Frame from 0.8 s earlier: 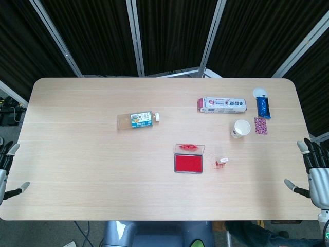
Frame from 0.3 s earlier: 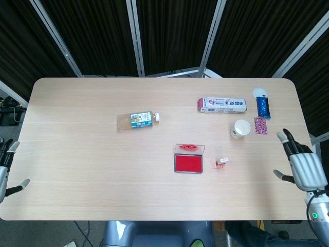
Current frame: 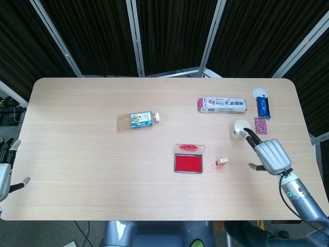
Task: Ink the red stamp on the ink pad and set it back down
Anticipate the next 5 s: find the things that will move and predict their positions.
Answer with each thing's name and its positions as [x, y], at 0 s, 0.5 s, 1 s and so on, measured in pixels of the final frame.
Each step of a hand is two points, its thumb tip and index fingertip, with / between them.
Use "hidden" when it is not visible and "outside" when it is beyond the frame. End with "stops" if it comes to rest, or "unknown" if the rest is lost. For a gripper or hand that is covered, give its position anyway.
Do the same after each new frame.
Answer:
small red and white stamp: [222, 162] [222, 162] [222, 162] [222, 162] [222, 162] [212, 161] [197, 161] [192, 163] [192, 164] [200, 158] [218, 157]
right robot hand: [249, 165]/[240, 132] [230, 168]/[221, 150] [225, 166]/[215, 152] [224, 164]/[217, 156] [223, 164]/[220, 157] [214, 163]/[211, 157] [198, 163]/[193, 157] [192, 166]/[187, 159] [191, 167]/[187, 161] [200, 161]/[195, 155] [219, 160]/[215, 154]

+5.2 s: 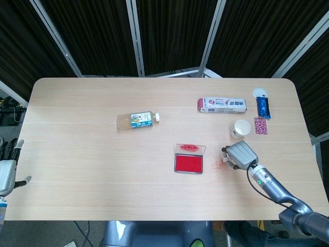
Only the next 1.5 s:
right robot hand: [228, 162]/[225, 156] [227, 165]/[225, 159] [230, 169]/[222, 154] [249, 170]/[245, 138]

